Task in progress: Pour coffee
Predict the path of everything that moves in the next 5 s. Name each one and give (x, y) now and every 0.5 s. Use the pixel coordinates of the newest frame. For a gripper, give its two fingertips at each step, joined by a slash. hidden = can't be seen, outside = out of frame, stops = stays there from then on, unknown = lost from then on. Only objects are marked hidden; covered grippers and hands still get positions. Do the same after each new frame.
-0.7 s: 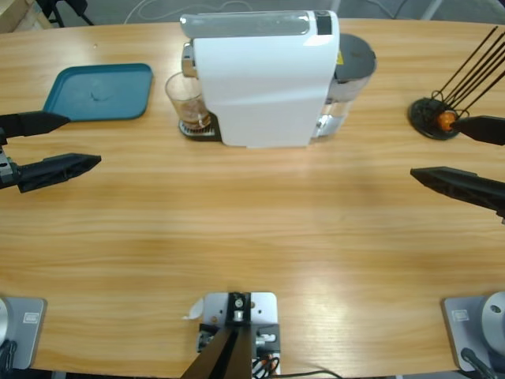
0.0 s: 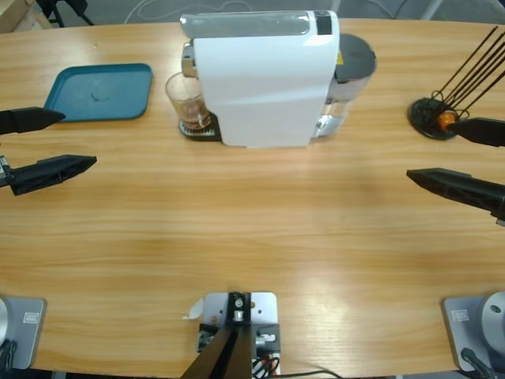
clear glass with coffee: (189, 101) (189, 101) (189, 101) (189, 101) (189, 101) (189, 101) (189, 101) (189, 101) (189, 102) (189, 103) (178, 101)
robot's left gripper: (42, 121)/(70, 167) (58, 120)/(84, 171) (80, 73)/(89, 127) (110, 75)/(115, 121) (138, 76)/(139, 116) (148, 66)/(149, 103) (162, 65)/(162, 102) (174, 67)/(174, 104) (180, 74)/(180, 104) (180, 88)/(180, 88) (176, 86)/(176, 86)
robot's right gripper: (433, 178)/(469, 132) (427, 183)/(462, 135) (415, 196)/(448, 146) (407, 203)/(440, 155) (399, 206)/(431, 159) (395, 207)/(427, 161) (395, 201)/(428, 155) stops

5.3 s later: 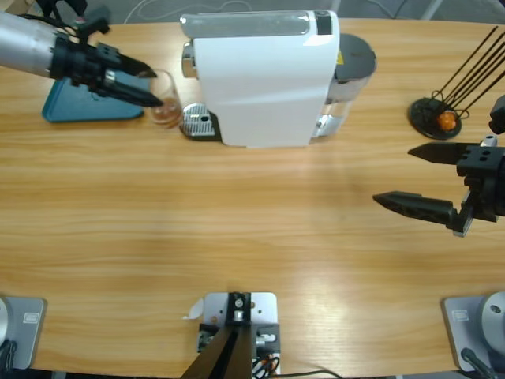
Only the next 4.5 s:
clear glass with coffee: (161, 98) (103, 69) (77, 66) (84, 71) (91, 70) stops
robot's left gripper: (146, 86)/(146, 86) (73, 58)/(73, 58) (61, 53)/(61, 53) (69, 61)/(69, 61) (76, 60)/(76, 60) (64, 60)/(98, 65) (67, 64)/(100, 70) (9, 54)/(54, 61) (42, 164)/(39, 222) (20, 158)/(42, 201)
robot's right gripper: (395, 200)/(428, 154) (395, 200)/(428, 154) (395, 200)/(428, 154) (394, 201)/(427, 155) (394, 201)/(427, 155) (394, 201)/(427, 155) (394, 201)/(427, 155) (395, 202)/(427, 155) (406, 196)/(439, 148) (410, 194)/(444, 146)

